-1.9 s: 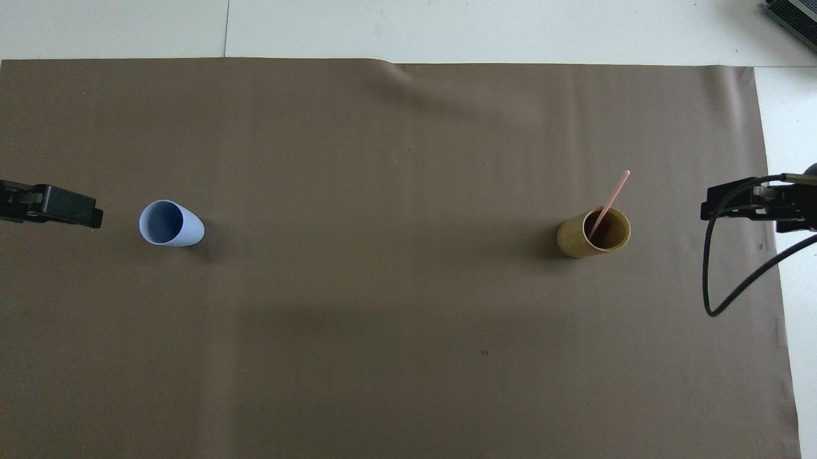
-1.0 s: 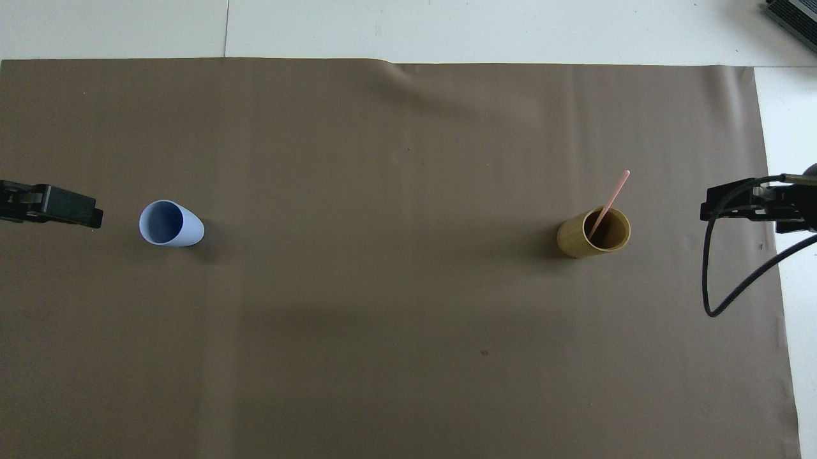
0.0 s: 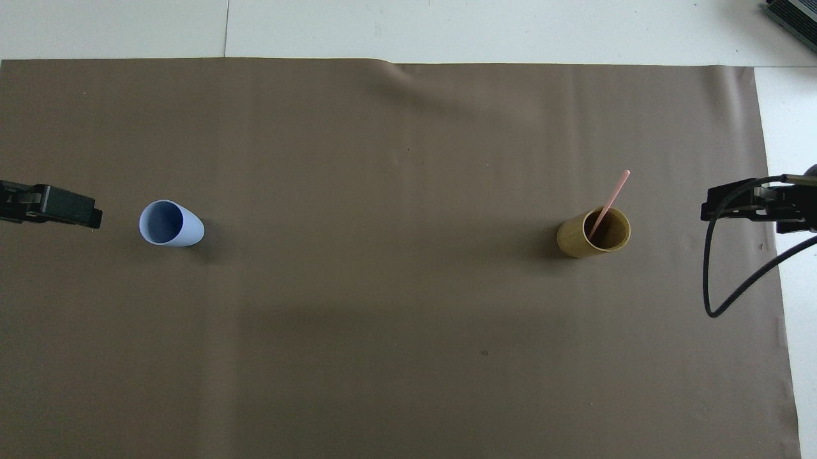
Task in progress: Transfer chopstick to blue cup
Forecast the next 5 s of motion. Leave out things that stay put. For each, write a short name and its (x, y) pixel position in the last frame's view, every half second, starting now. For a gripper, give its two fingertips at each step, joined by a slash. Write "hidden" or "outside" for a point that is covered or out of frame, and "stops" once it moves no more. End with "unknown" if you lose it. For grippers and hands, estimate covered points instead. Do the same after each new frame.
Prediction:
blue cup: (171, 223) (171, 223) (171, 223) (171, 223) (171, 223) (171, 223) (172, 222) (182, 222) (248, 234) (355, 271) (390, 291)
robot's left gripper: (92, 217)/(16, 213) (91, 214)/(16, 209) (94, 211)/(20, 205) (96, 208)/(24, 204) (126, 204)/(68, 202) (156, 206)/(105, 205) (156, 220)/(129, 219) (160, 221)/(157, 221) (265, 236)/(263, 236) (357, 278)/(355, 278) (382, 286)/(359, 284)
robot's right gripper: (778, 224)/(707, 213) (789, 225)/(717, 212) (788, 230)/(716, 217) (787, 247)/(715, 235) (788, 246)/(716, 234) (787, 245)/(715, 233) (784, 245)/(712, 234) (784, 245)/(712, 233) (784, 245)/(712, 233) (784, 243)/(713, 231) (771, 206)/(703, 197)

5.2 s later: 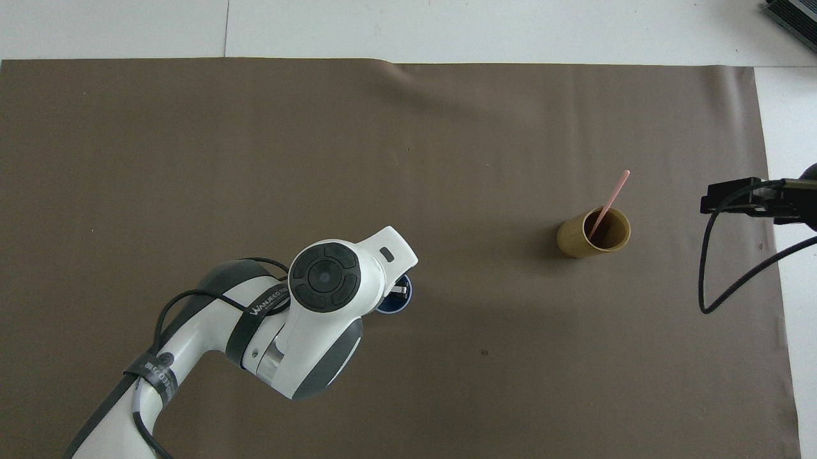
pink chopstick: (608, 207) (608, 207) (608, 207) (608, 207) (608, 207) (610, 202) (615, 192) (636, 181) (627, 181) (569, 195) (422, 240)
robot's left gripper: (389, 285)/(351, 281) (330, 267)/(276, 261) (159, 237)/(97, 231) (60, 220)/outside (62, 232)/outside (58, 234)/outside stops
robot's right gripper: (761, 189)/(694, 181) (694, 160)/(635, 158) (640, 162)/(590, 167) (642, 174)/(595, 182) (631, 189)/(600, 194) (615, 191)/(611, 192) (627, 171)/(622, 171) (667, 158)/(661, 159) (615, 166)/(610, 167) (507, 193)/(501, 193) (425, 228)/(419, 228)

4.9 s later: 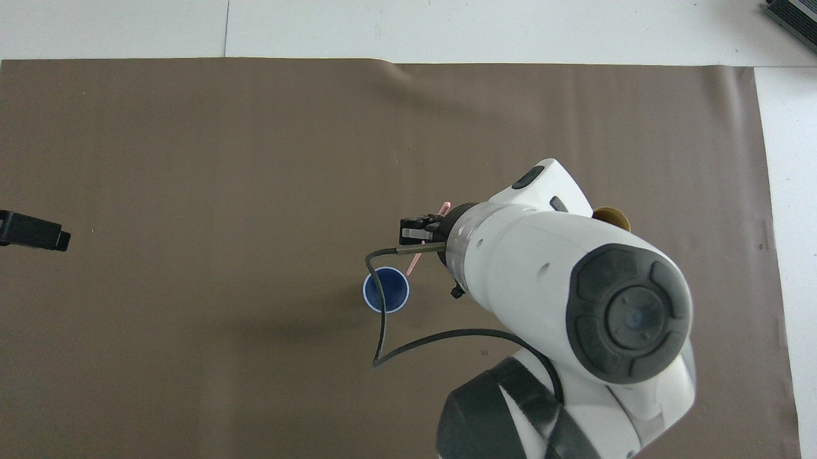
pink chopstick: (428, 238) (393, 249) hidden (391, 266) stops
robot's right gripper: (438, 221)/(433, 221) (401, 232)/(396, 232) (397, 247)/(390, 248) (429, 242)/(375, 241) (520, 206)/(459, 195) (644, 195)/(575, 183) (749, 212)/(673, 200) (791, 226)/(717, 215) (792, 233)/(718, 230) (800, 235)/(726, 230) (800, 235)/(726, 230)

